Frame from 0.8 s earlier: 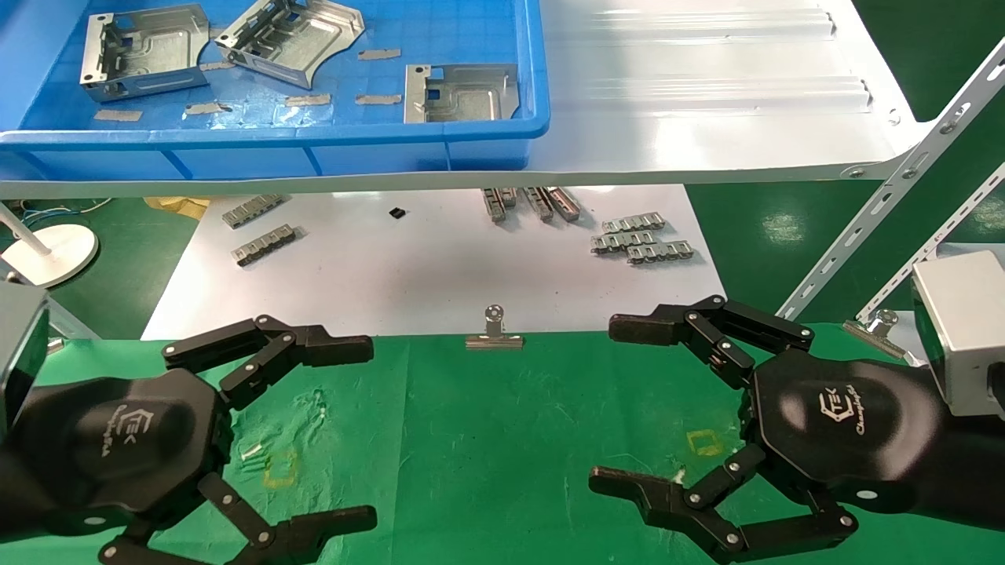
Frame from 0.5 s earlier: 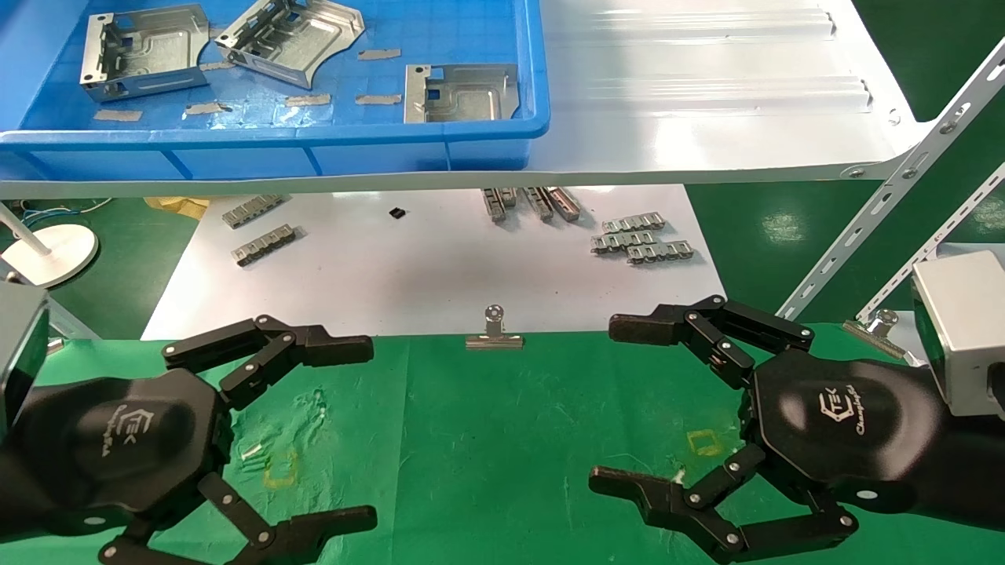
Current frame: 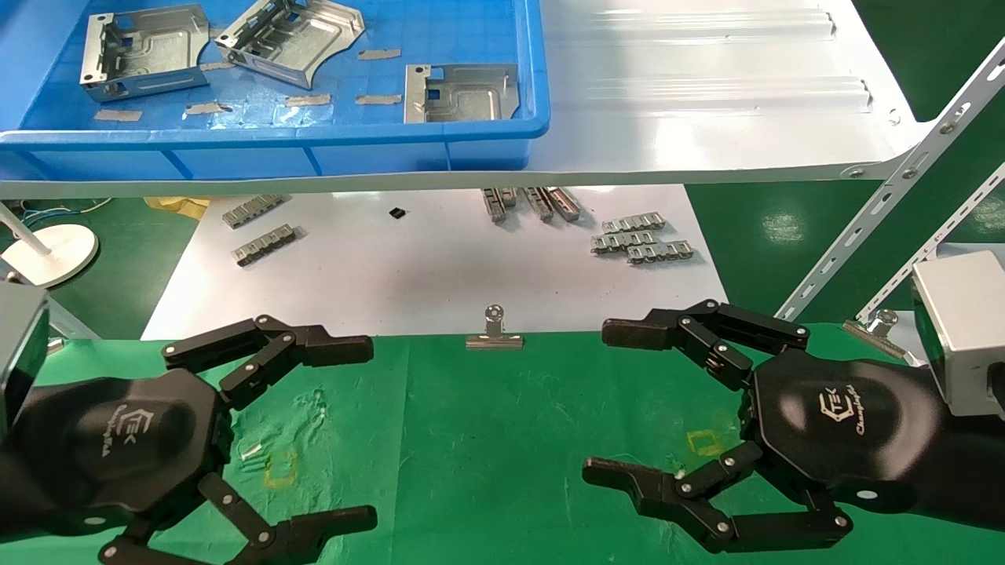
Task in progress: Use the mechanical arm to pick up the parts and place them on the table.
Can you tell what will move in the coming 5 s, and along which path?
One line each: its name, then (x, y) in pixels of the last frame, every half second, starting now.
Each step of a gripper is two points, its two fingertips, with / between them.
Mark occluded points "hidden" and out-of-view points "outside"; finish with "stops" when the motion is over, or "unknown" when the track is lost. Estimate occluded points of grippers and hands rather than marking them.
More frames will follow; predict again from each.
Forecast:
silver metal bracket: (292, 41) (292, 41) (292, 41) (292, 41) (292, 41) (292, 41) (292, 41) (293, 39) (294, 25) (301, 2) (314, 154)
robot's left gripper: (369, 500)/(368, 363) (369, 500)/(368, 363) (368, 487)/(366, 350) (374, 189)/(337, 109) (348, 23)/outside (314, 26)/outside (299, 28)/outside (287, 22)/(252, 3) (280, 3)/outside outside (306, 101)/(301, 86)
robot's right gripper: (646, 454)/(651, 345) (634, 432)/(639, 358) (627, 405)/(629, 379) (626, 395)/(627, 388) (626, 395)/(627, 389) (626, 395)/(627, 389) (626, 395)/(627, 389) (626, 395)/(627, 389) (626, 395)/(627, 389) (626, 400)/(628, 384) (630, 421)/(634, 366)

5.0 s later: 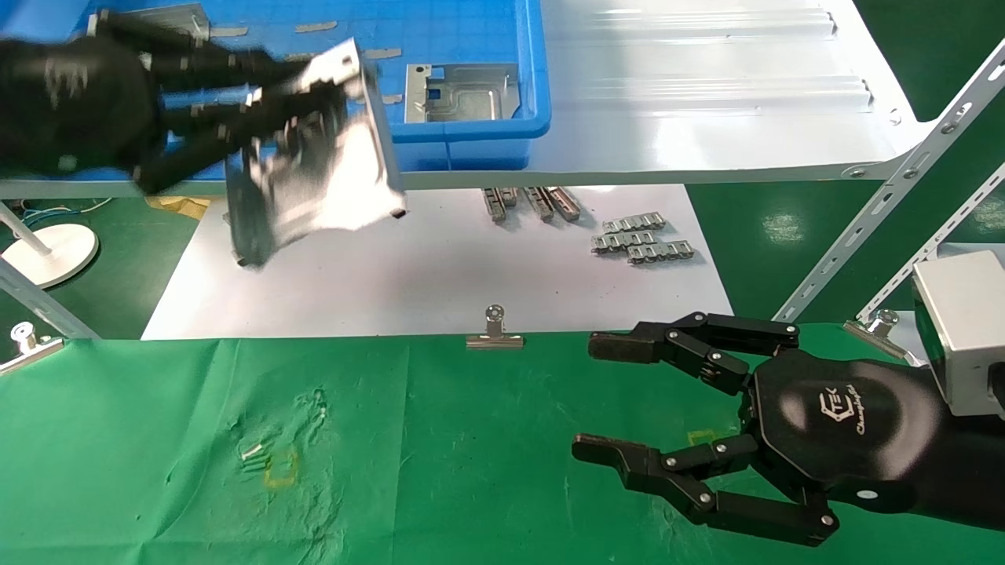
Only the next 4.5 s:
silver metal bracket: (314, 154) (295, 408) (292, 428) (290, 448) (287, 465) stops
robot's left gripper: (306, 101)/(301, 86) (313, 334)/(311, 321) (312, 411)/(312, 401) (297, 422)/(298, 410) (294, 401)/(291, 369) (291, 402)/(281, 344) (309, 395)/(294, 321) (331, 388)/(314, 306) (350, 407)/(336, 310) (367, 480)/(362, 351)
robot's right gripper: (630, 421)/(634, 366) (643, 448)/(648, 348) (650, 459)/(654, 342) stops

